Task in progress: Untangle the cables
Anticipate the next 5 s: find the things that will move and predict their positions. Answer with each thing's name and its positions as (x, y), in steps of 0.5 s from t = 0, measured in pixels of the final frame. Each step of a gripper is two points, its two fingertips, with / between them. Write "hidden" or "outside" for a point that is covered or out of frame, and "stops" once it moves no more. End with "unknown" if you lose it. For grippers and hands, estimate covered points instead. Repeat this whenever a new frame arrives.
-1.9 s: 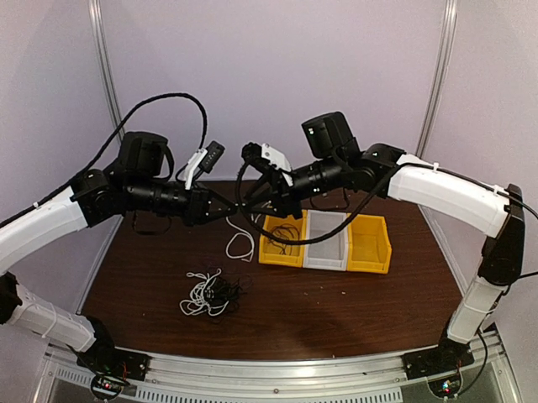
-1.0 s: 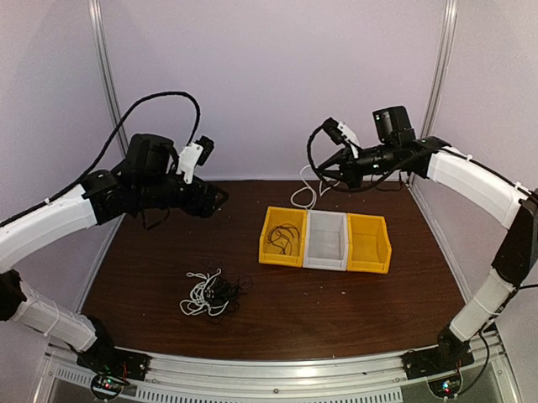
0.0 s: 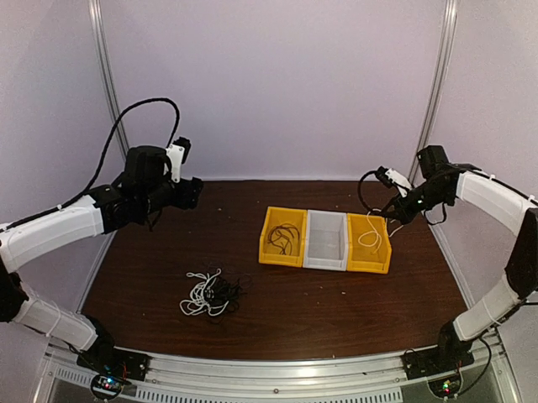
short white cable: (373, 235) (368, 241) (366, 245) stops
robot's left gripper: (177, 177)/(202, 185) (174, 175)/(200, 182) (173, 174)/(199, 182) (173, 175)/(199, 182) (175, 175)/(200, 183) (184, 188)/(209, 199) (195, 235)/(209, 240) (193, 260)/(209, 264) (183, 262)/(201, 263) (175, 257)/(194, 256) (178, 256)/(197, 255)
robot's right gripper: (382, 214)/(382, 214) (365, 229)/(365, 229) (365, 232)/(365, 232) (363, 238)/(364, 238) (363, 240)/(368, 235) (367, 206)/(375, 196) (318, 231)/(321, 217) (263, 260)/(263, 250) (238, 266)/(240, 256) (234, 281)/(236, 270) (233, 274)/(233, 274)

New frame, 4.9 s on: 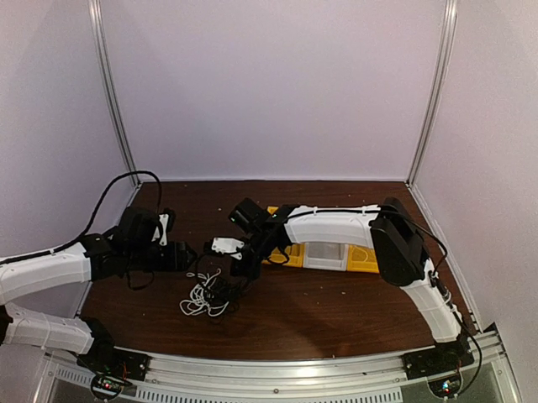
thin dark cable: (230, 284) (224, 260) (229, 255) (250, 254) (267, 262) (266, 251) (265, 239) (279, 236) (280, 231) (285, 227) (286, 227)
robot's left gripper: (178, 257)/(196, 256) (193, 247)/(208, 251) (220, 257)/(232, 262) (215, 246)/(230, 251) (242, 253)/(248, 254) (232, 245)/(233, 245) (213, 240)/(216, 241) (197, 248)/(199, 248) (188, 239)/(195, 241) (179, 164)/(205, 163) (141, 176)/(160, 168)
robot's right gripper: (233, 275)/(233, 274) (226, 243)/(226, 242) (226, 234)/(226, 234) (259, 244)/(259, 244) (269, 252)/(269, 252) (278, 250)/(278, 249) (287, 229)/(287, 229) (291, 225)/(291, 225) (292, 209)/(292, 209) (300, 199)/(300, 199) (298, 219)/(298, 219)

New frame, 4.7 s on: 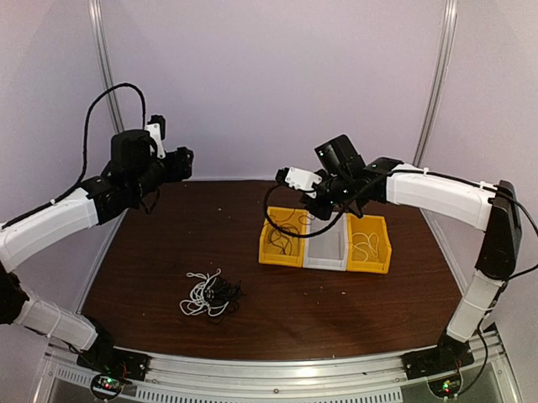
long white cable: (200, 294) (200, 294) (200, 294) (200, 294) (200, 294) (200, 294) (200, 294) (200, 294) (200, 294) (200, 294) (201, 265)
kinked white cable: (204, 299) (204, 299) (204, 299) (204, 299) (204, 299) (204, 299) (204, 299) (204, 299) (204, 299) (204, 299) (210, 274)
black cable bundle: (223, 295) (223, 295) (223, 295) (223, 295) (223, 295) (223, 295) (223, 295) (223, 295) (223, 295) (223, 295) (226, 277)
robot's left gripper: (167, 158)/(192, 154) (141, 167)/(160, 159) (141, 162)/(159, 154) (141, 162)/(159, 154) (147, 165)/(165, 159) (165, 171)/(181, 168) (202, 222)/(218, 226) (215, 265)/(229, 274) (208, 270)/(218, 277) (211, 274)/(213, 276) (202, 215)/(203, 215)
robot's right gripper: (303, 201)/(303, 201) (290, 219)/(290, 219) (282, 230)/(282, 230) (284, 232)/(285, 230) (287, 214)/(292, 204) (327, 207)/(334, 196) (341, 231)/(347, 217) (339, 236)/(344, 221) (339, 238)/(344, 222) (340, 236)/(345, 220) (327, 228)/(331, 214)

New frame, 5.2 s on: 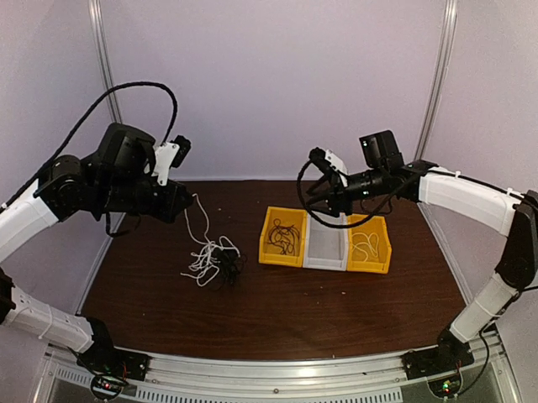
long white cable: (202, 246) (196, 240) (189, 206) (171, 182) (198, 193) (198, 202) (222, 206) (229, 216) (253, 211) (311, 179) (343, 170)
kinked white cable: (214, 258) (214, 263) (212, 269) stops
black cable bundle: (227, 266) (226, 277) stops
robot's left gripper: (192, 201)/(192, 201) (186, 192)/(186, 192) (169, 132)/(170, 132) (119, 47)/(120, 47) (170, 118)/(170, 118) (182, 125)/(182, 125) (201, 138)/(201, 138) (213, 151)/(213, 151) (211, 167)/(221, 170) (172, 169)/(196, 177) (169, 191)/(196, 202)
robot's right gripper: (304, 207)/(307, 194) (222, 233)/(224, 218) (198, 246)/(199, 243) (207, 269)/(208, 267) (242, 234)/(243, 225) (250, 225)/(251, 212) (231, 189)/(237, 179) (227, 176)/(232, 167) (250, 140)/(250, 140) (334, 70)/(334, 70) (364, 99)/(364, 99)

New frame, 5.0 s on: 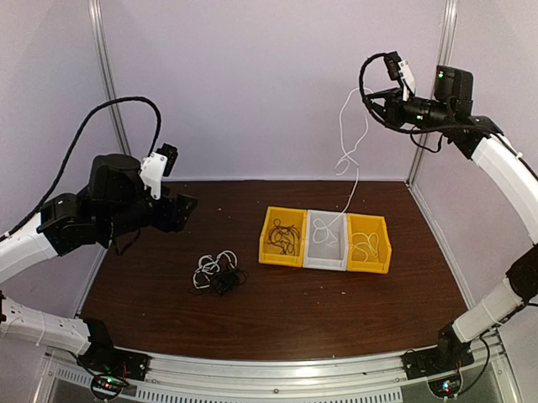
long white cable: (343, 170) (364, 164) (370, 181) (373, 199) (372, 213) (369, 225) (366, 236) (368, 241) stops
robot's left gripper: (169, 191)/(196, 202) (161, 199)/(187, 209) (155, 209)/(181, 220) (155, 211)/(181, 221) (156, 213)/(181, 224) (156, 213)/(181, 224) (156, 213)/(181, 224) stops
robot's right gripper: (364, 99)/(364, 99) (383, 97)/(383, 97) (394, 110)/(394, 110) (392, 131)/(392, 131) (386, 169)/(386, 169) (378, 194)/(378, 194) (372, 218)/(372, 218) (370, 232)/(370, 232) (376, 216)/(384, 211) (384, 228)/(391, 221) (384, 248)/(392, 228)

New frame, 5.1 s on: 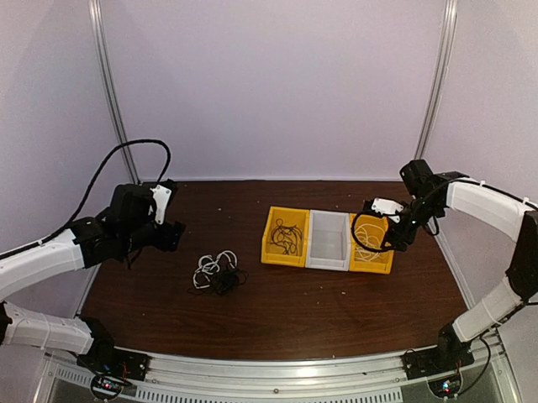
kinked white cable: (214, 268) (214, 268) (214, 268) (214, 268) (214, 268) (214, 268) (214, 268) (219, 273) (220, 284) stops
black cable bundle: (224, 280) (224, 280) (224, 280) (224, 280) (224, 280) (224, 280) (224, 280) (240, 308) (244, 323) stops
robot's left gripper: (160, 216)/(184, 227) (161, 217)/(185, 229) (162, 218)/(186, 230) (164, 219)/(188, 231) (180, 226)/(201, 238) (196, 245)/(215, 250) (210, 261)/(228, 264) (236, 300)/(249, 311) (187, 254)/(211, 267) (179, 262)/(201, 263) (190, 264)/(208, 260)
robot's right gripper: (383, 248)/(390, 228) (377, 244)/(381, 230) (369, 233)/(369, 233) (369, 237)/(372, 232) (383, 224)/(391, 209) (340, 188)/(349, 171) (286, 212)/(292, 197) (305, 220)/(311, 203) (291, 247)/(295, 230) (256, 267)/(254, 248) (247, 277)/(244, 259)

